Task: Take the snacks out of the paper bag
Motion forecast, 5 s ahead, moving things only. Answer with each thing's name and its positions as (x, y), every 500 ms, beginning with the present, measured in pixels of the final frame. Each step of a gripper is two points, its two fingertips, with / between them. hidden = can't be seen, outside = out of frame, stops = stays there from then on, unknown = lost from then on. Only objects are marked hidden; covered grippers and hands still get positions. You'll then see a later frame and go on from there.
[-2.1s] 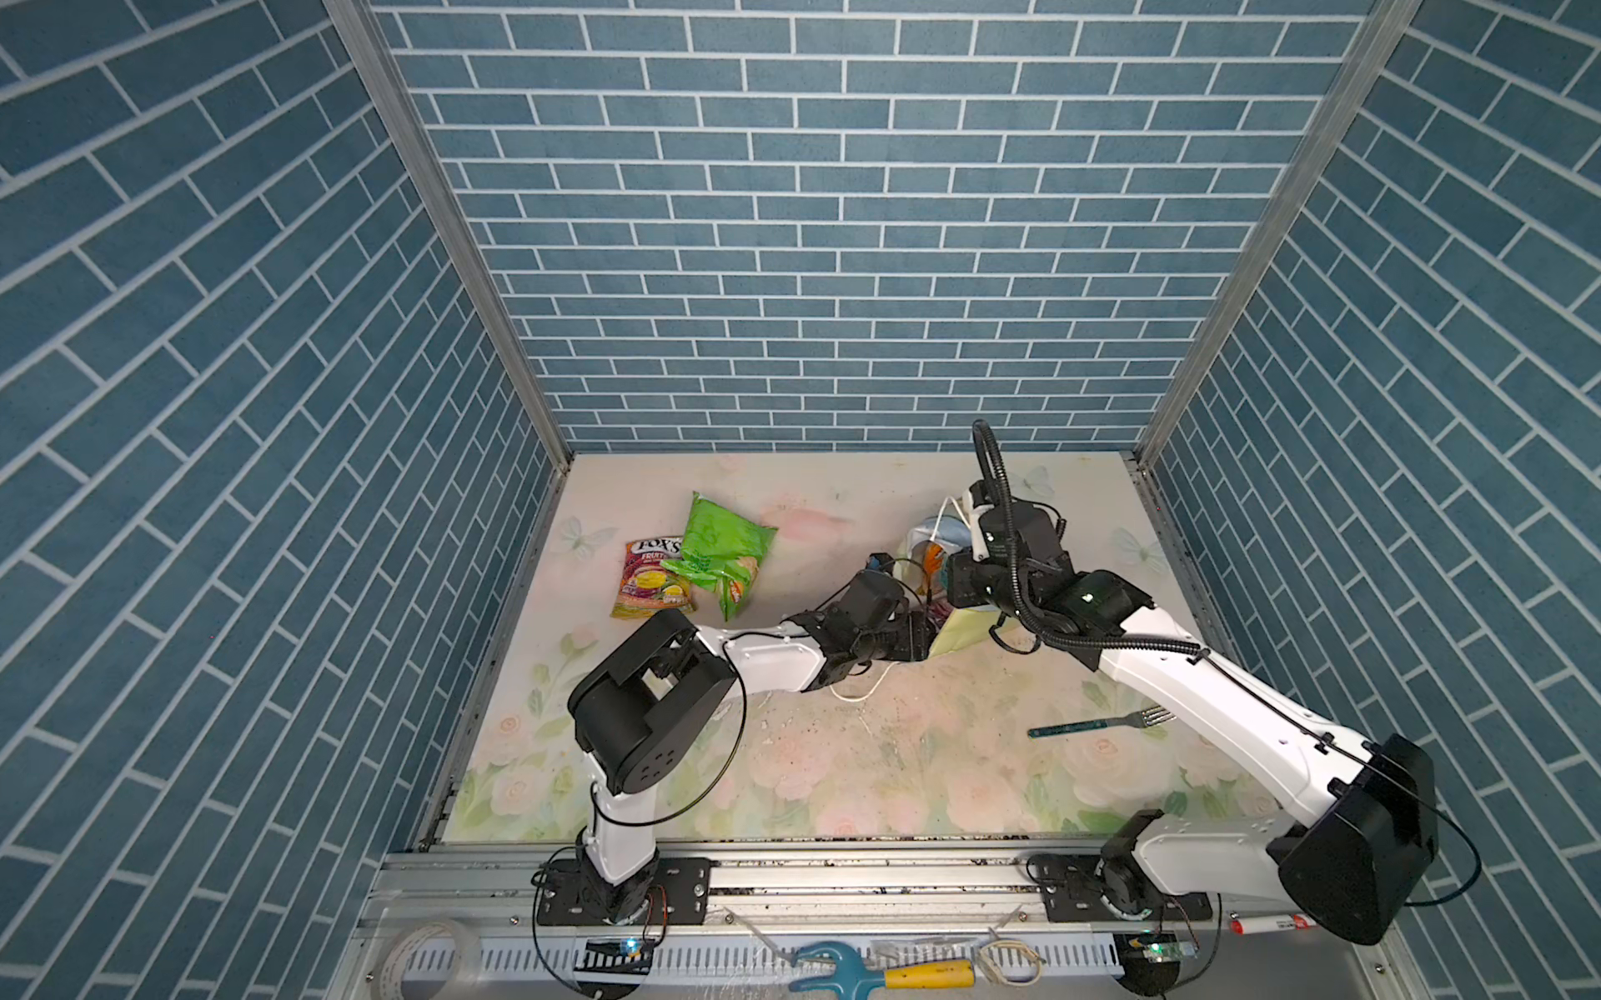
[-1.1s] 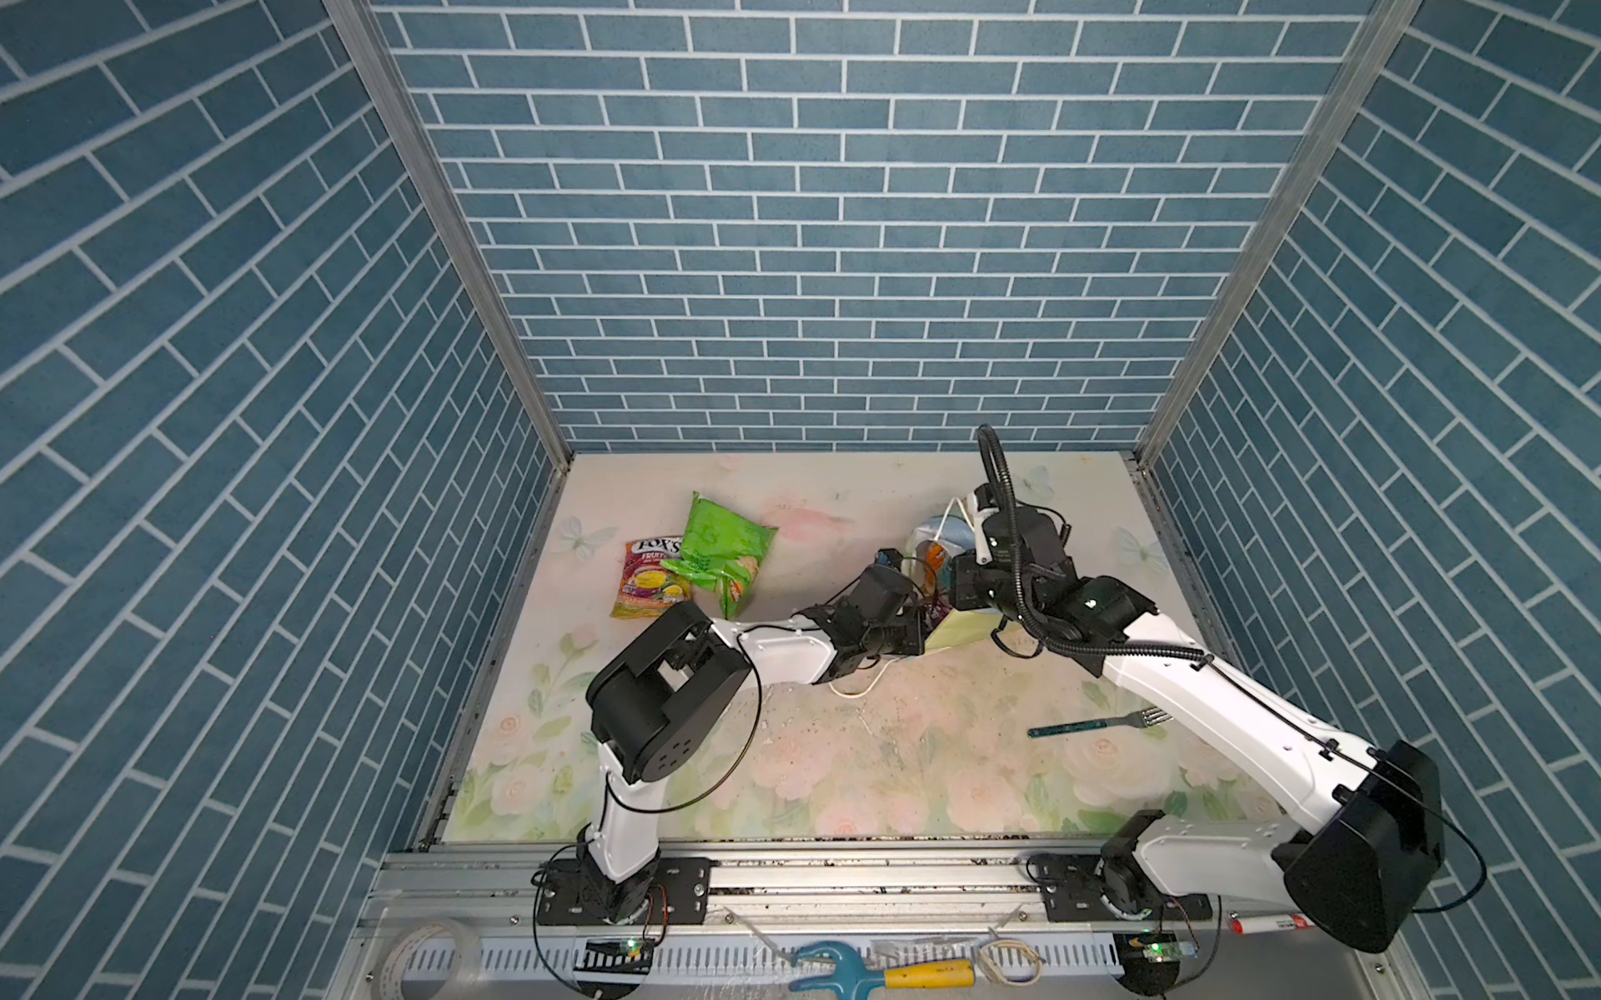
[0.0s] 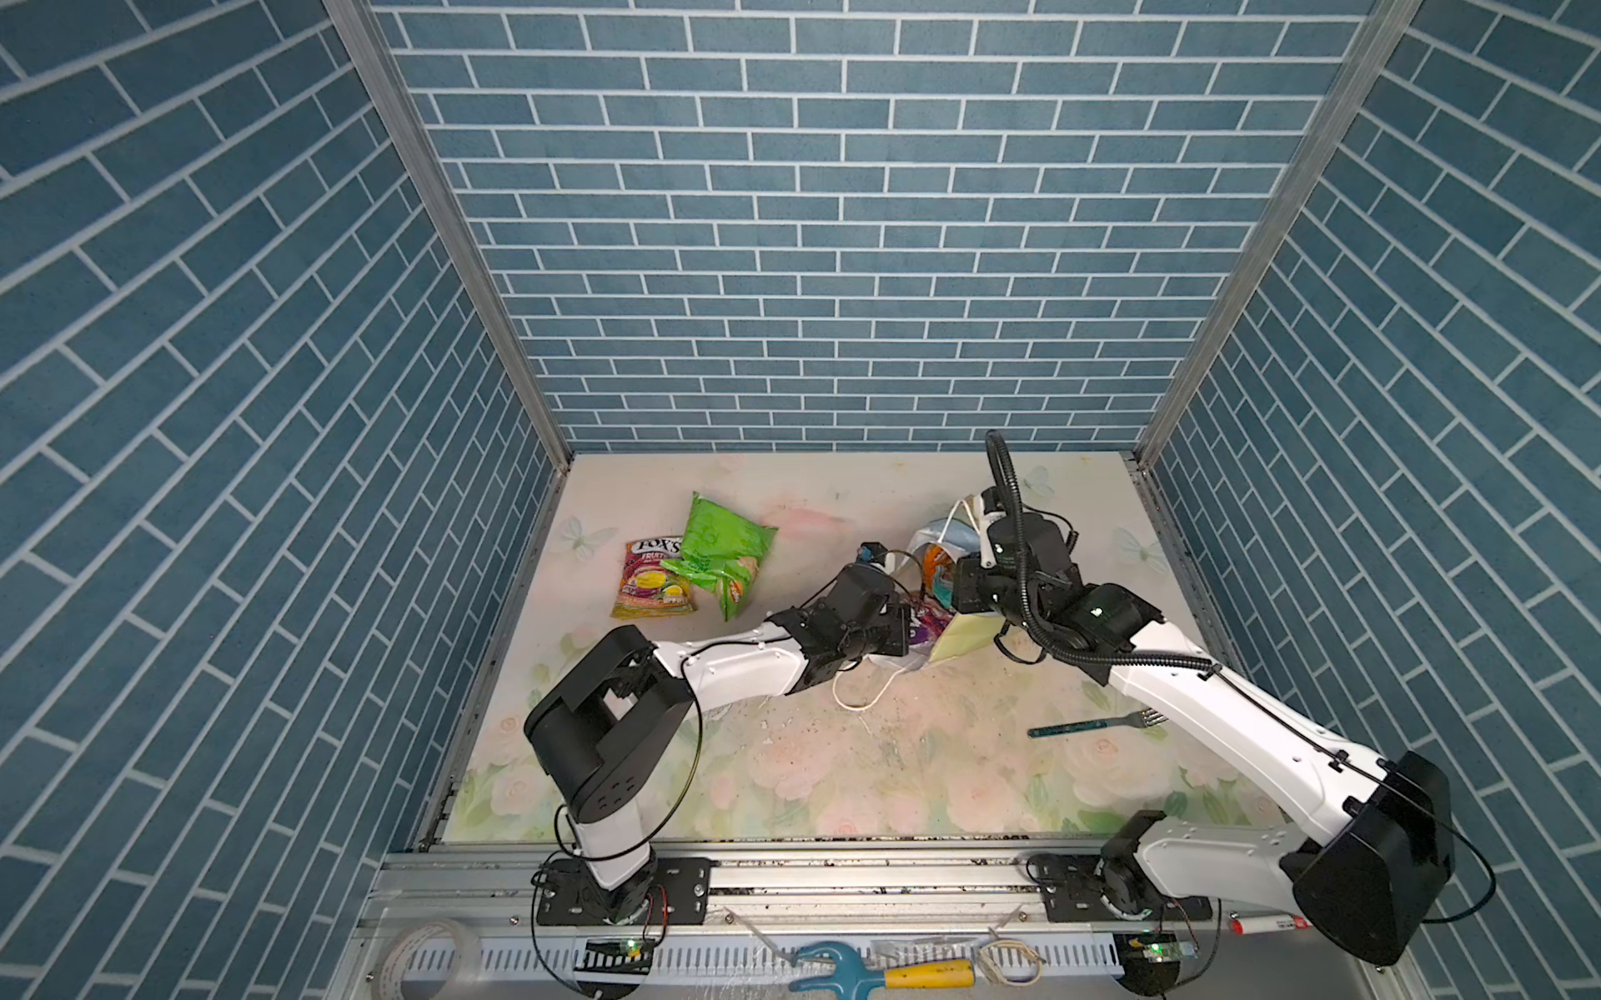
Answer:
purple snack packet: (923, 620) (921, 618) (918, 615) (915, 610) (910, 605) (903, 601) (887, 602) (866, 605) (778, 575) (708, 612) (688, 630)
robot's left gripper: (907, 620)/(908, 620) (898, 618)/(899, 618) (893, 614)/(894, 614) (885, 610)/(886, 610) (882, 600)/(883, 600) (868, 596)/(869, 596) (848, 586)/(849, 586) (825, 587)/(826, 587) (746, 574)/(747, 574) (680, 617)/(682, 617) (657, 629)/(691, 615)

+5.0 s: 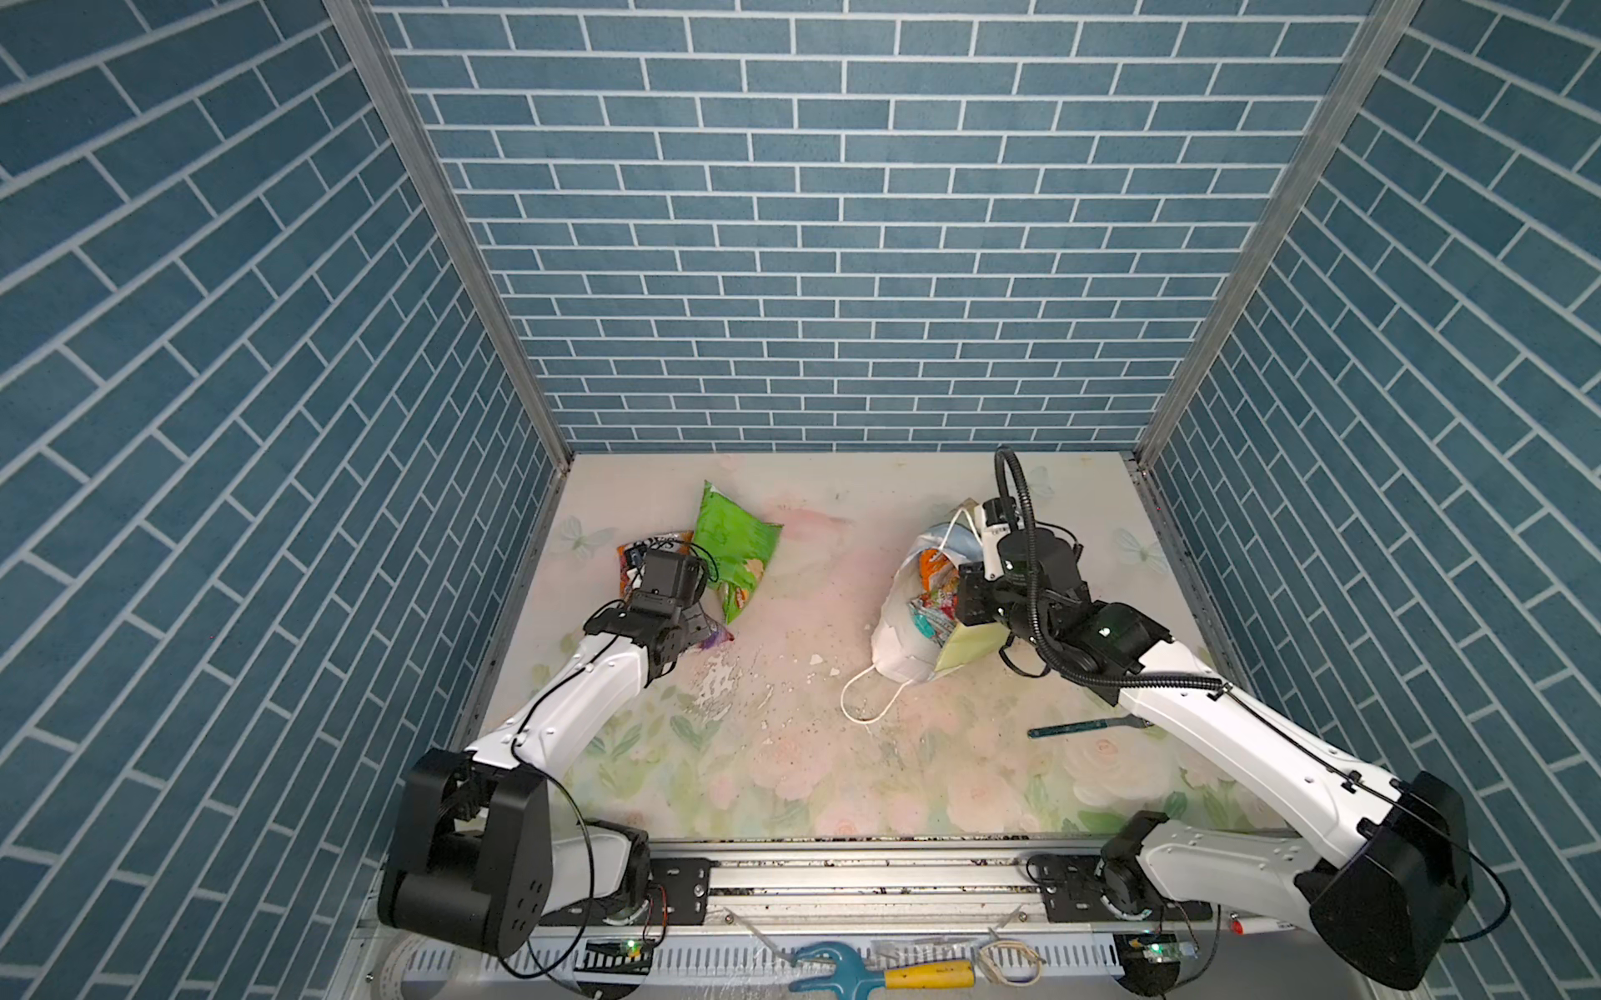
robot's left gripper: (657, 629)/(691, 615) (659, 594)/(720, 570) (723, 586)/(784, 578) (782, 611)/(838, 614) (831, 614)/(870, 620) (878, 618)/(906, 623) (910, 600)/(937, 607) (911, 584)/(949, 592) (898, 574)/(945, 584) (912, 573)/(954, 585) (928, 574)/(958, 589)

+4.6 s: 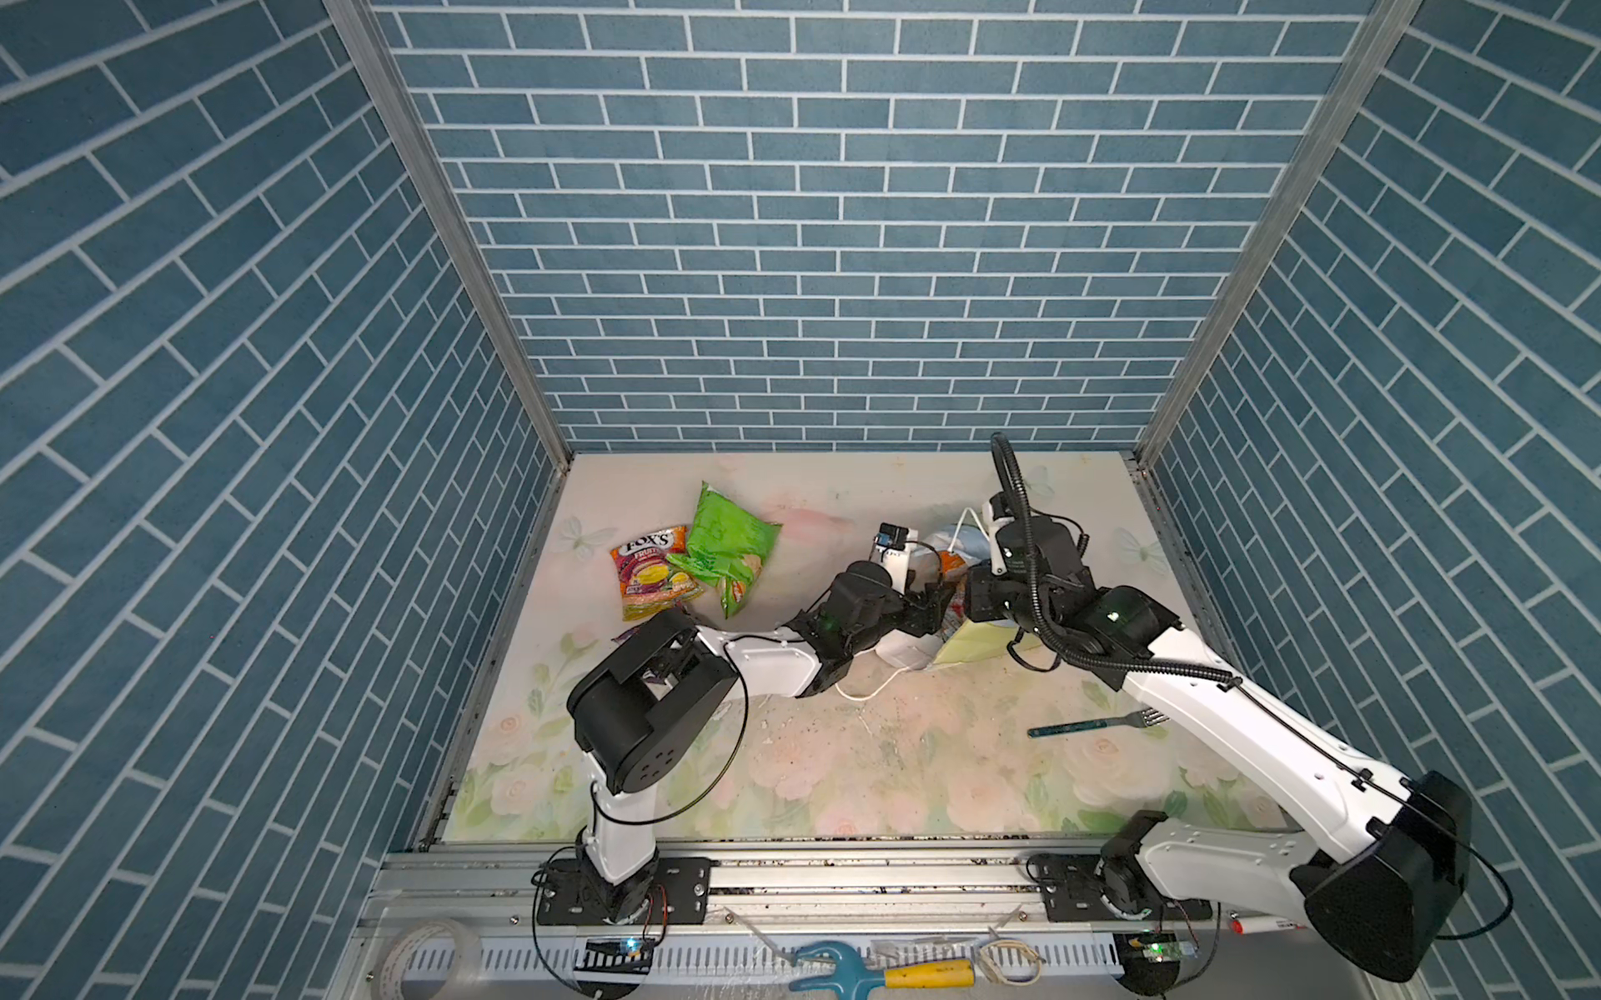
robot's left gripper: (916, 574)/(953, 586) (928, 578)/(958, 593) (930, 566)/(966, 589) (924, 585)/(952, 607) (938, 585)/(971, 616) (948, 562)/(991, 602) (935, 585)/(975, 624) (935, 581)/(981, 610) (946, 590)/(969, 600) (954, 596)/(955, 596) (940, 596)/(941, 597)

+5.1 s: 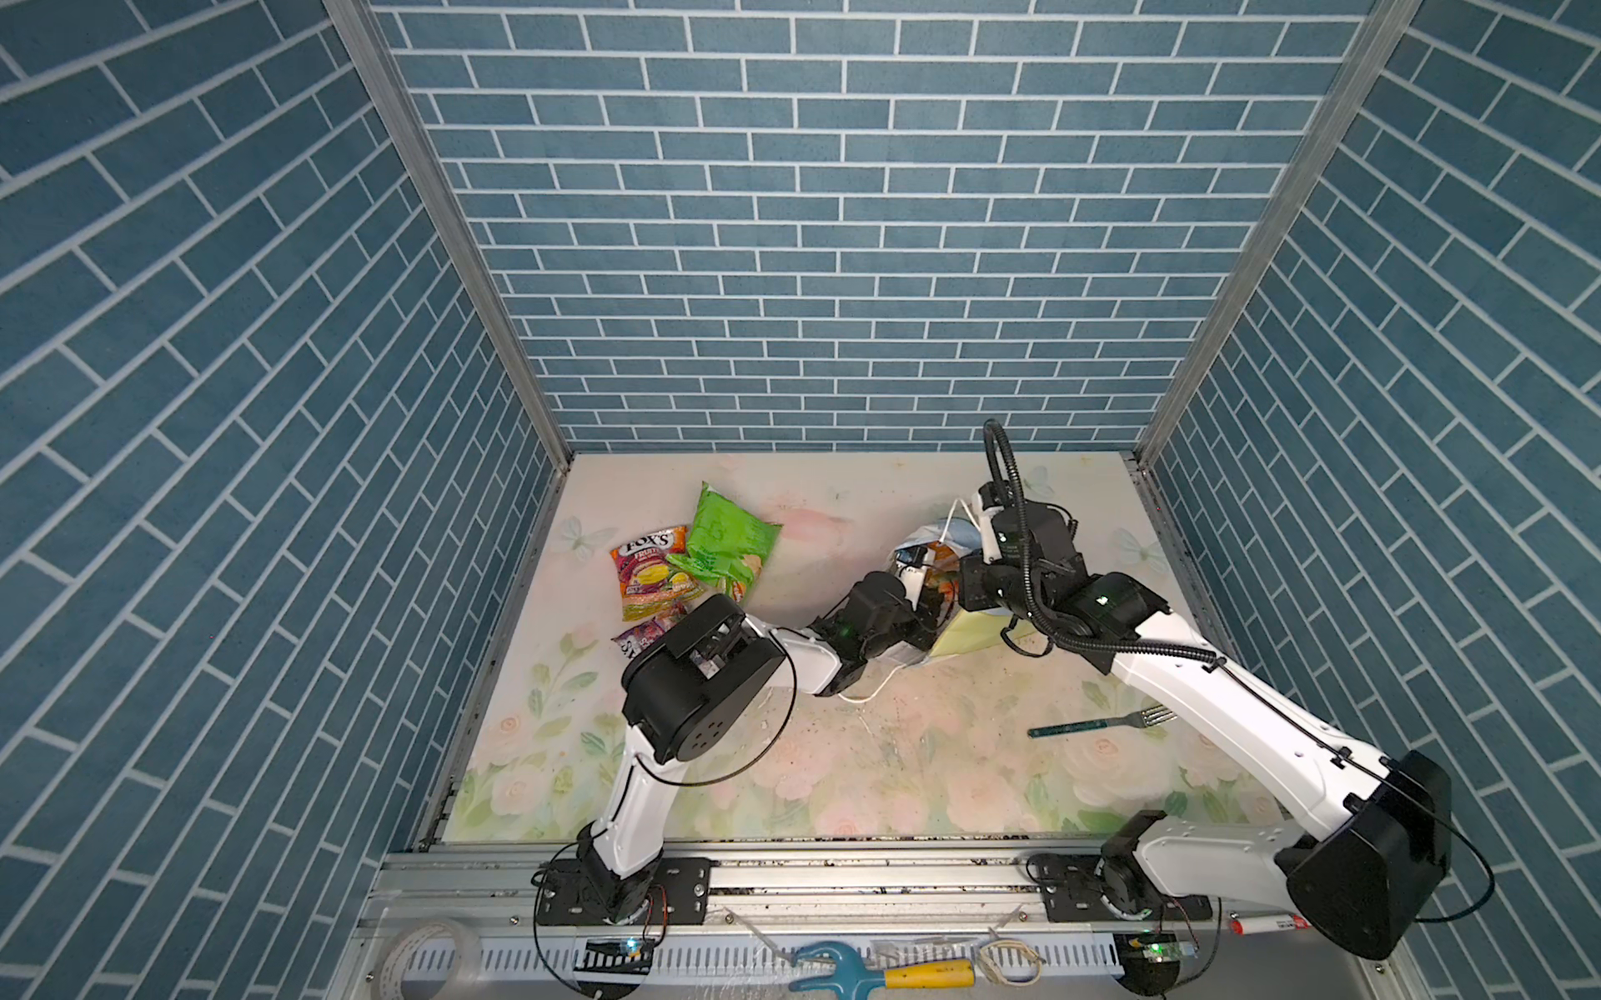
orange snack packet: (941, 577) (938, 577) (929, 583) (920, 589) (916, 590) (914, 590) (906, 587) (896, 586) (883, 583) (868, 580) (835, 572)
robot's left gripper: (940, 596)/(941, 597) (919, 589)/(920, 589) (897, 577)/(898, 577) (897, 573)/(897, 573) (896, 572)/(897, 572) (893, 573)/(894, 573) (887, 564)/(888, 564) (876, 561)/(877, 561) (865, 556)/(866, 556) (851, 552)/(852, 552) (831, 548)/(832, 548)

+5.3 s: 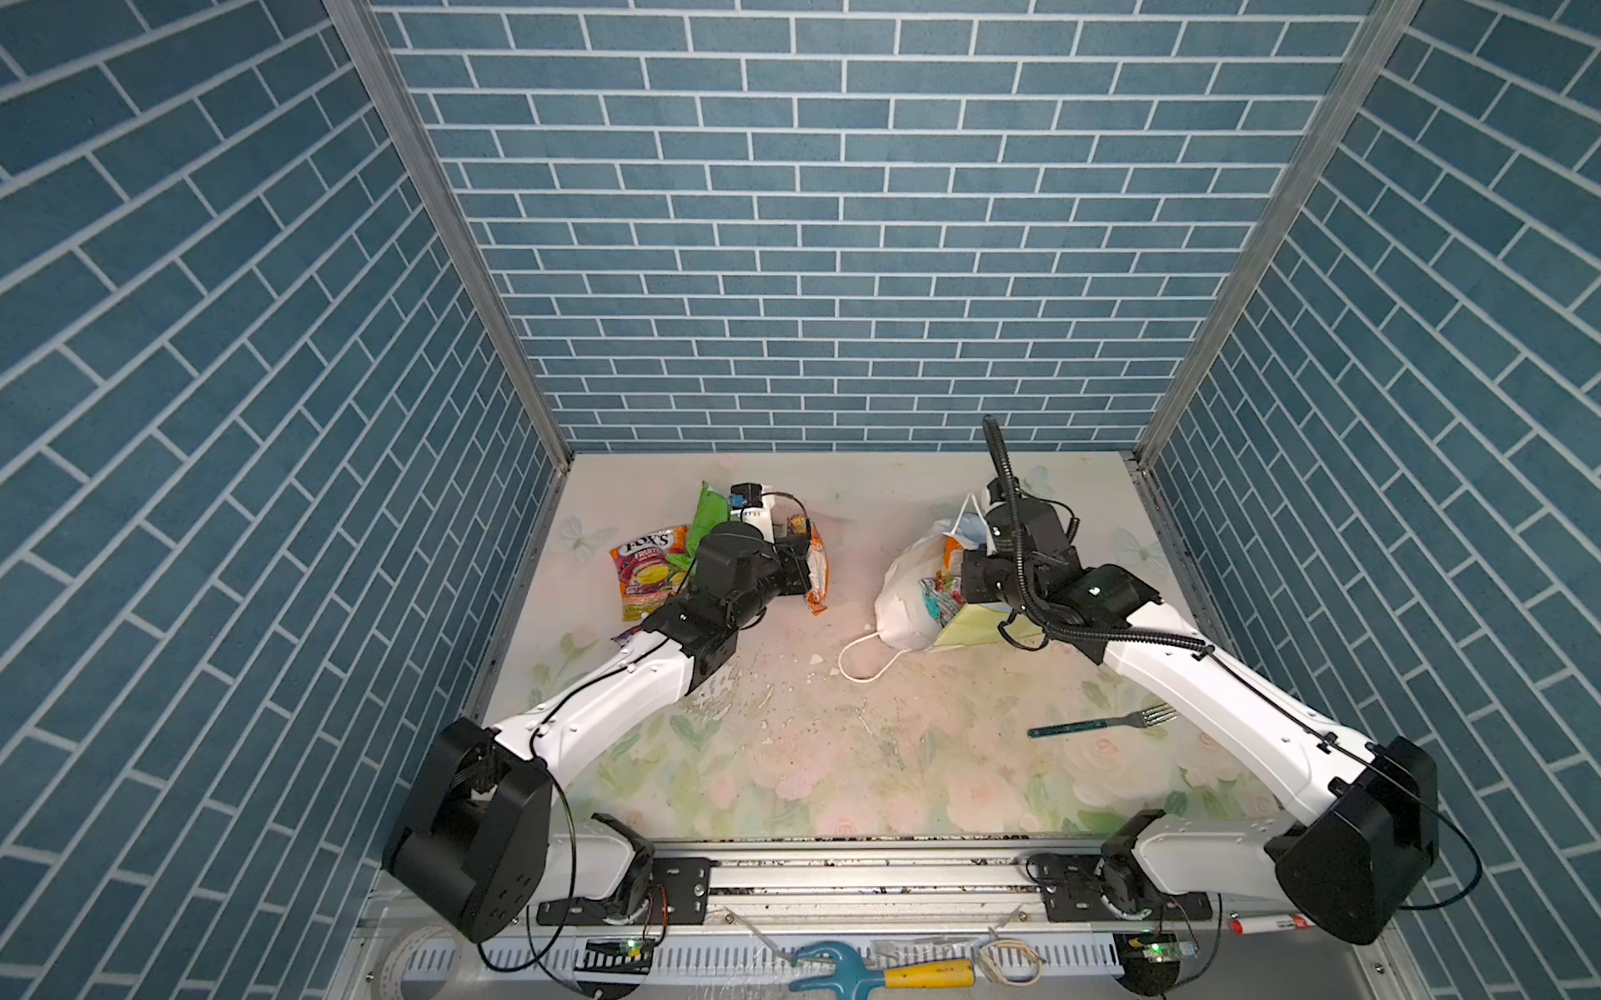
orange snack packet: (800, 565) (768, 565) (720, 574) (685, 578) (667, 585) (664, 592) stops
robot's left gripper: (808, 541)/(809, 541) (768, 538)/(769, 538) (713, 549)/(714, 549) (663, 539)/(664, 539) (656, 538)/(657, 537) (640, 542)/(696, 519) (692, 520)/(754, 506) (708, 532)/(768, 521) (720, 548)/(778, 539) (746, 567)/(803, 562) (788, 593)/(842, 596)

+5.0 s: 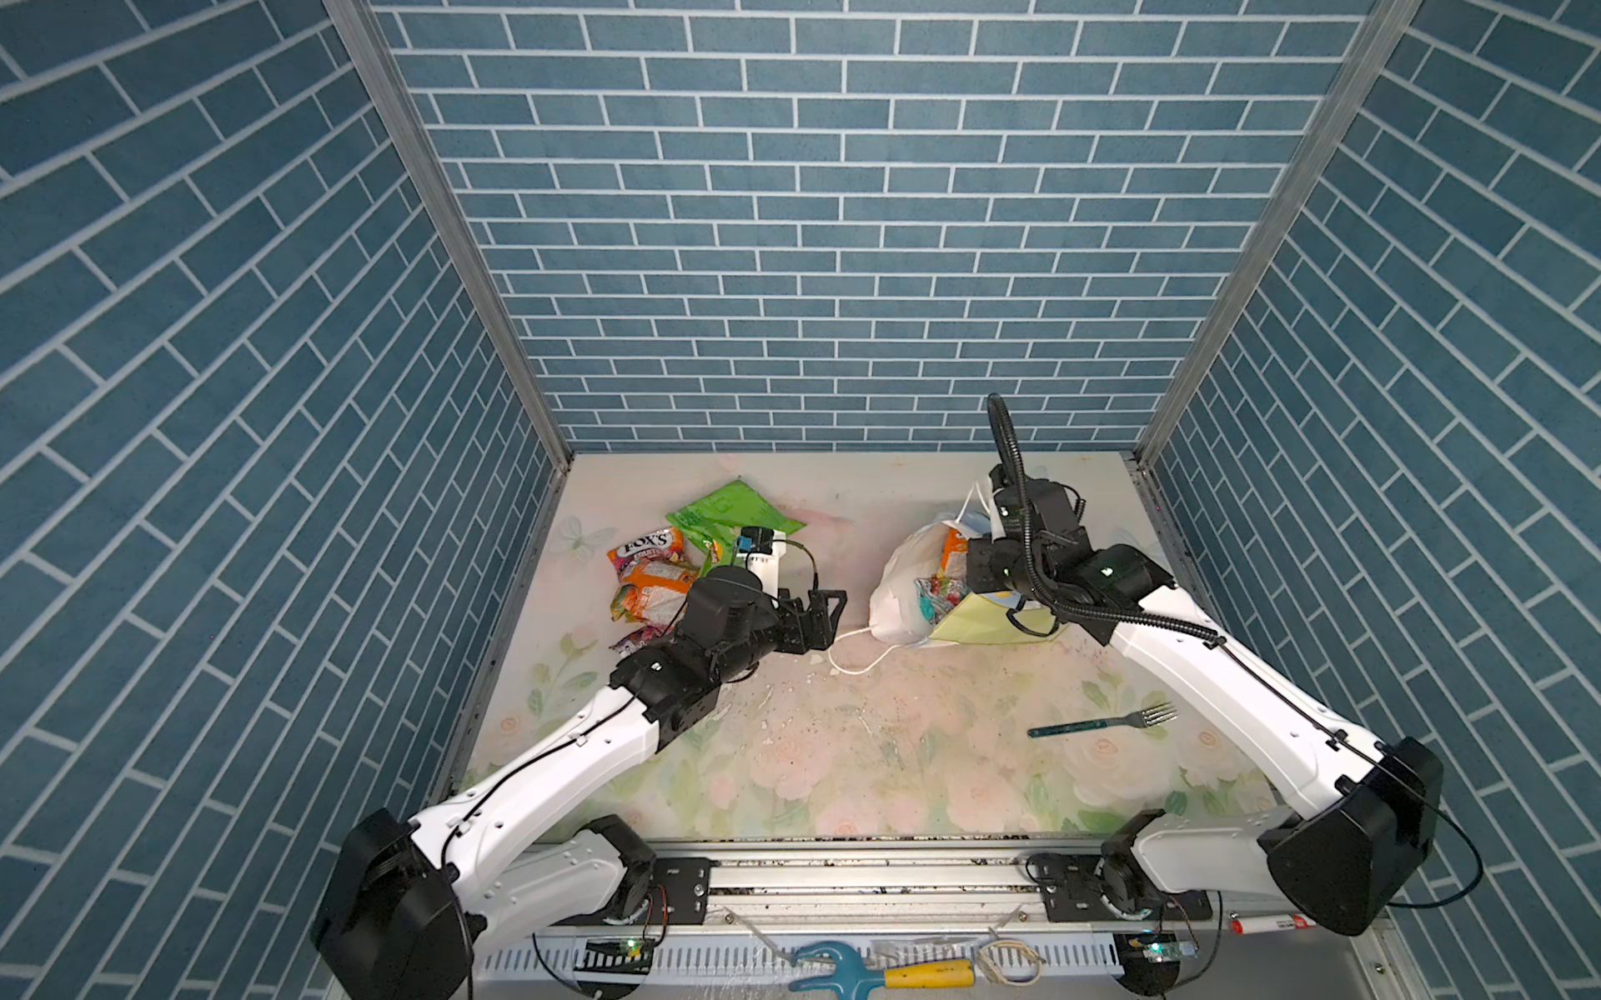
robot's left gripper: (792, 594)/(845, 597) (846, 610)/(888, 616) (883, 601)/(918, 605) (912, 591)/(941, 596) (934, 587)/(956, 595) (935, 609)/(953, 616) (930, 591)/(971, 608) (916, 601)/(962, 608) (921, 605)/(968, 602) (938, 605)/(948, 604) (940, 592)/(941, 592)

